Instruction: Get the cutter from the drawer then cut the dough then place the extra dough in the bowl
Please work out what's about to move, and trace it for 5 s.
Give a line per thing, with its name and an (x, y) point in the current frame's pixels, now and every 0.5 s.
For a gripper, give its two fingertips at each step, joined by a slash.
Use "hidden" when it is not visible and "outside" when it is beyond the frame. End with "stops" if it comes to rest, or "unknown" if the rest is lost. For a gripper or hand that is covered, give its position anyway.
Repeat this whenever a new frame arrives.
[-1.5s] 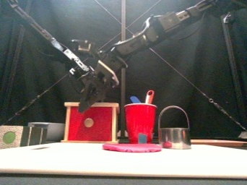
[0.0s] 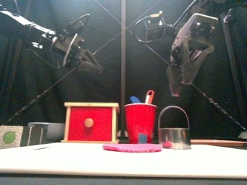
round metal cutter with handle: (175, 131) (175, 131) (175, 131) (171, 128) (154, 116) (133, 102) (132, 103) (132, 115) (133, 123) (133, 126) (134, 126)
robot's left gripper: (97, 70)/(100, 66) (92, 71)/(95, 67) (89, 74)/(92, 71) (87, 77)/(90, 73) (86, 78)/(89, 75) (85, 80)/(88, 76) (83, 82)/(86, 79) (82, 83)/(85, 81) stops
robot's right gripper: (182, 75)/(172, 89) (168, 87)/(167, 98) (169, 102)/(169, 110) (167, 105)/(167, 109) (151, 83)/(152, 88) (129, 73)/(130, 79) (130, 75)/(130, 82) (127, 86)/(127, 91) (127, 96)/(127, 100) (129, 97)/(129, 102) (127, 72)/(127, 84)

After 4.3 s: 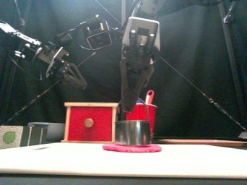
robot's left gripper: (81, 85)/(84, 82) (81, 85)/(84, 82) (84, 76)/(86, 72) (87, 66)/(89, 61) (94, 55)/(95, 48) (103, 71)/(102, 63) (101, 83)/(98, 76) (103, 86)/(100, 76) (107, 94)/(104, 85) (109, 97)/(107, 89) (113, 104)/(111, 98)
robot's right gripper: (127, 98)/(128, 102) (126, 84)/(126, 94) (132, 44)/(129, 59) (166, 42)/(156, 55) (174, 47)/(162, 62) (163, 65)/(154, 78) (165, 74)/(158, 85) (156, 70)/(151, 84) (158, 84)/(153, 96) (154, 89)/(149, 99) (151, 93)/(146, 102)

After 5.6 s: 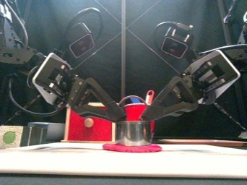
robot's left gripper: (110, 112)/(108, 108) (107, 116)/(104, 114) (102, 128)/(98, 127) (102, 132)/(98, 131) (102, 133)/(98, 132) (99, 136)/(96, 136) (98, 139)/(94, 139) stops
robot's right gripper: (149, 103)/(145, 109) (153, 115)/(150, 118) (155, 122)/(152, 124) (159, 130)/(155, 132) (163, 137)/(159, 138) (166, 140)/(162, 141) (167, 141)/(163, 142) (167, 141)/(163, 142) (167, 142)/(163, 143) (167, 142)/(162, 143) (163, 139)/(158, 141)

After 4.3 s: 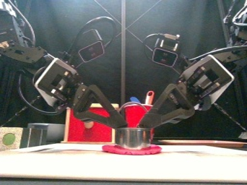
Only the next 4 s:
round metal cutter with handle: (133, 131) (134, 130) (135, 130) (136, 129) (128, 128) stops
flat pink dough: (132, 149) (133, 149) (134, 149) (135, 148) (126, 147) stops
robot's left gripper: (98, 140)/(94, 140) (99, 140)/(96, 140) (102, 137)/(97, 137) (104, 131)/(99, 129) (103, 119)/(98, 115) (106, 119)/(100, 114) (114, 102)/(109, 95) (98, 103)/(91, 96) (97, 121)/(93, 120)
robot's right gripper: (167, 142)/(163, 143) (166, 141)/(161, 142) (162, 138)/(156, 140) (159, 130)/(154, 133) (155, 115)/(149, 120) (155, 113)/(147, 121) (153, 111)/(146, 119) (152, 108)/(144, 118) (150, 92)/(142, 105)

